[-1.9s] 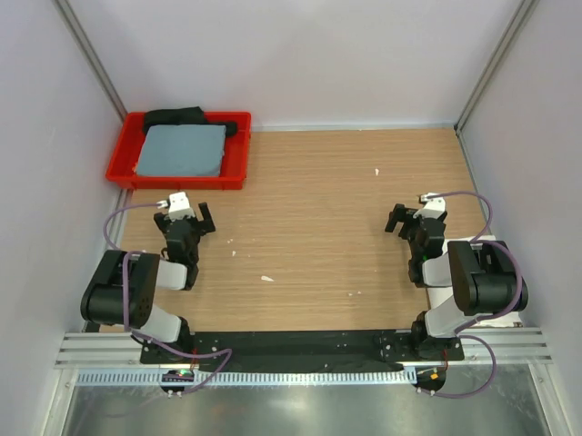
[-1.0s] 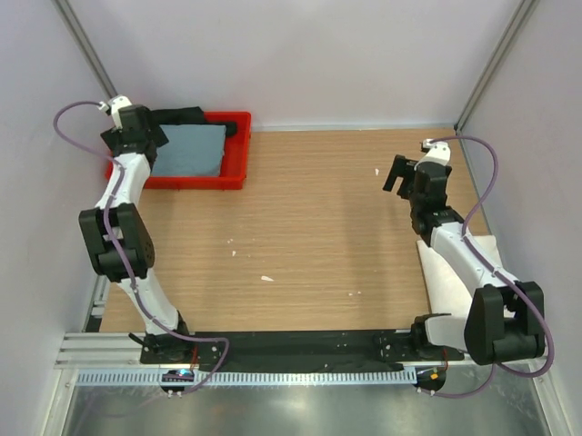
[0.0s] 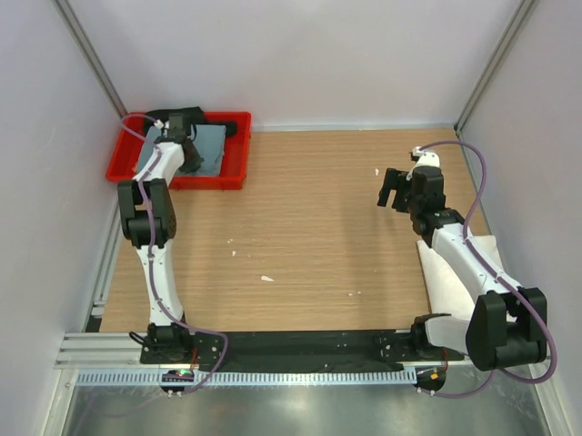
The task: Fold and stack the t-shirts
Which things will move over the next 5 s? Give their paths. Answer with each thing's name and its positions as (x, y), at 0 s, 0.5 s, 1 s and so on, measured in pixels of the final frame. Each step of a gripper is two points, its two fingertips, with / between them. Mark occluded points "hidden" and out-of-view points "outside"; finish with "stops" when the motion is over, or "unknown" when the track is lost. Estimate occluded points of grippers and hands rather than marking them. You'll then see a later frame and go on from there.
blue-grey t-shirt: (182, 151) (185, 146) (182, 150) (182, 150) (182, 150) (183, 150) (185, 150) (186, 98) (235, 91) (286, 211) (287, 226)
robot's left gripper: (194, 169)/(194, 169) (185, 106)/(185, 106) outside (189, 132)/(214, 118) (183, 151)/(203, 135) (185, 160)/(201, 146) (194, 146)/(194, 145) outside outside (286, 139)/(286, 139) (307, 173)/(307, 173)
robot's right gripper: (381, 193)/(410, 197) (362, 195)/(390, 196) (346, 198)/(373, 199) (349, 206)/(376, 208) (348, 203)/(376, 204) (347, 201)/(375, 202) (349, 201)/(376, 203) (347, 195)/(374, 198) (346, 196)/(372, 200) (339, 205)/(365, 205) (291, 237)/(312, 224)

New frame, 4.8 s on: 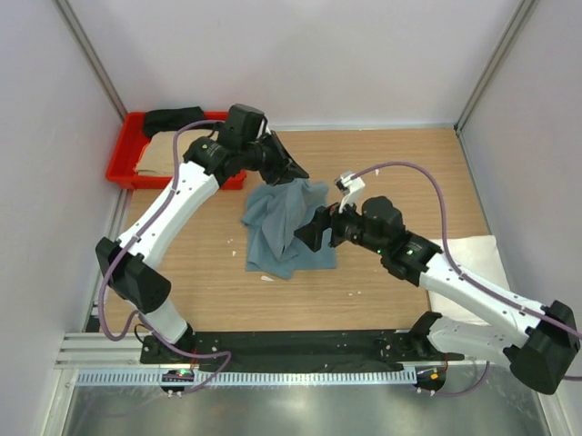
blue-grey t-shirt: (287, 227) (287, 225) (291, 221) (284, 224) (243, 230) (266, 247) (305, 259) (306, 260) (307, 261) (307, 261) (281, 247)
robot's left gripper: (307, 175)/(307, 175) (305, 170)/(305, 170) (298, 159)/(298, 159) (254, 148)/(254, 148) (135, 145)/(136, 145) (266, 147)/(273, 147) (249, 202)/(278, 205) (252, 229)/(269, 231) (258, 234)/(266, 236) (253, 249)/(261, 251) (262, 252)/(262, 252)
robot's right gripper: (296, 231)/(318, 219) (286, 223)/(307, 213) (303, 208)/(303, 208) (357, 173)/(357, 173) (291, 194)/(291, 194) (346, 204)/(346, 204) (375, 239)/(375, 239) (370, 239)/(370, 239) stops

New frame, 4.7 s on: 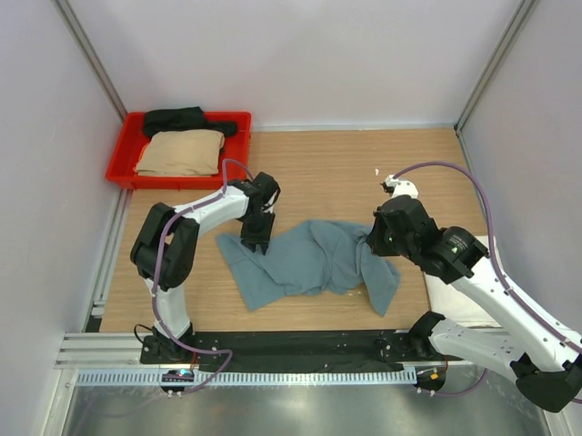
blue-grey t-shirt: (307, 261) (258, 234) (209, 208) (170, 192) (177, 222) (197, 220) (270, 230) (305, 228) (304, 225) stops
robot's left gripper: (256, 251)/(265, 252) (261, 229)/(261, 229) (180, 102)/(180, 102) outside outside outside (266, 57)/(266, 57) (308, 122)/(334, 129) (264, 139)/(293, 143) (224, 258)/(244, 256) (223, 288)/(247, 281)
robot's right gripper: (370, 239)/(370, 239) (370, 238)/(370, 238) (354, 207)/(354, 207) (306, 203)/(306, 203) (339, 203)/(339, 203) (313, 213)/(313, 213) (358, 224)/(358, 224) (383, 229)/(383, 229) (376, 228)/(377, 228) (359, 194)/(361, 195) (363, 208)/(377, 215)

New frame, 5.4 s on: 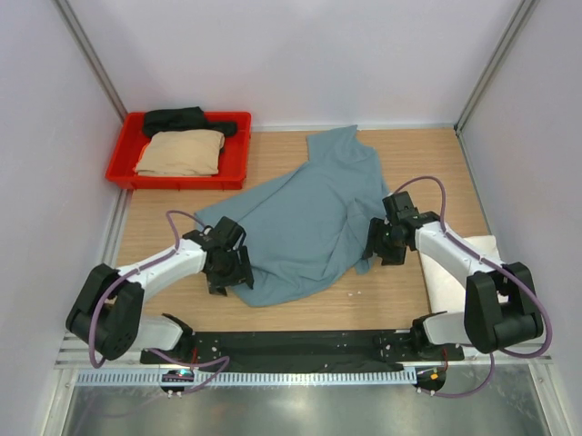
blue-grey t-shirt: (303, 223) (303, 223) (305, 220) (307, 212) (308, 209) stops
robot's left gripper: (228, 293)/(251, 286) (240, 288)/(240, 288) (228, 277)/(229, 277) (245, 222)/(270, 219) (254, 229)/(260, 227) (252, 226)/(256, 224) (254, 230)/(258, 226) (252, 232)/(257, 228) (256, 229)/(257, 228) (258, 228)/(263, 225) (259, 228)/(264, 225)
robot's right gripper: (364, 258)/(382, 263) (371, 261)/(372, 261) (374, 261)/(374, 261) (349, 212)/(356, 214) (357, 227)/(369, 230) (354, 228)/(366, 231) stops

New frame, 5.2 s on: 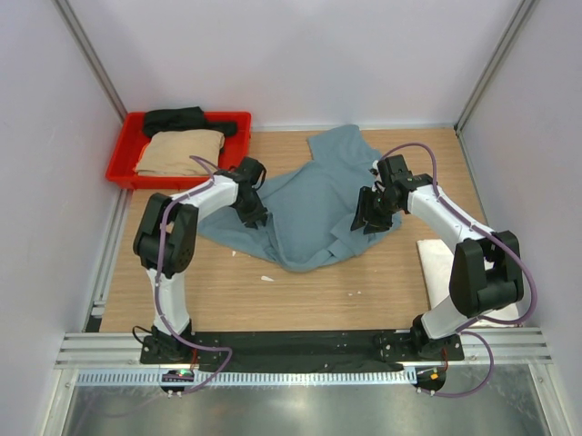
blue-grey t-shirt: (309, 206) (309, 207) (309, 208) (308, 209) (308, 209) (308, 209) (308, 210) (308, 211) (311, 214) (322, 231) (318, 229)
robot's left gripper: (258, 226)/(262, 224) (253, 225)/(253, 225) (242, 232)/(242, 232) (241, 240)/(241, 240) (241, 238)/(241, 238) (243, 237)/(243, 237) (244, 237)/(244, 237) (243, 238)/(243, 238) (241, 238)/(241, 238) (239, 240)/(239, 240) (238, 244)/(238, 244)
robot's right gripper: (352, 229)/(363, 232) (348, 225)/(361, 230) (325, 212)/(355, 217) (303, 201)/(332, 209) (315, 220)/(339, 226) (323, 227)/(341, 232) (333, 235)/(346, 238) (340, 242)/(349, 244) (345, 250)/(345, 250) (370, 262)/(370, 262) (343, 245)/(344, 245)

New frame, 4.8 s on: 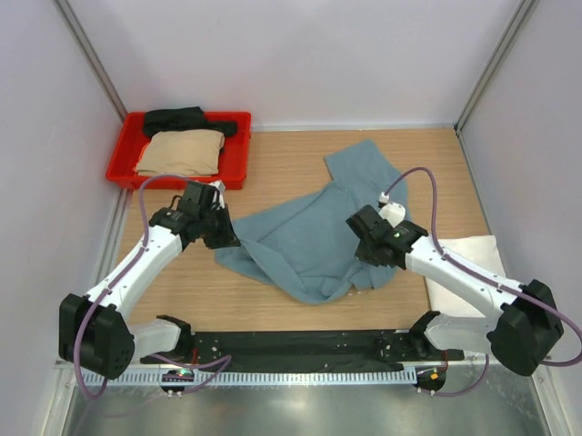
blue-grey t-shirt: (321, 231) (311, 224) (311, 224) (311, 224) (311, 224) (311, 224) (311, 224) (311, 224) (310, 222) (311, 206) (318, 167)
robot's left gripper: (238, 243)/(238, 243) (236, 245)/(236, 245) (235, 246)/(235, 246) (235, 245)/(235, 245) (235, 245)/(235, 245) (235, 244)/(235, 244) (235, 244)/(235, 244) (235, 244)/(235, 244) (230, 241)/(230, 241) (195, 196)/(195, 196) (160, 141)/(161, 141)
robot's right gripper: (364, 256)/(364, 257) (307, 241)/(311, 240) (302, 239)/(317, 241) (290, 239)/(305, 236) (301, 246)/(311, 240) (299, 245)/(309, 239) (304, 249)/(313, 243) (314, 242)/(315, 242) (332, 215)/(333, 215) (391, 156)/(393, 157) (458, 86)/(459, 87)

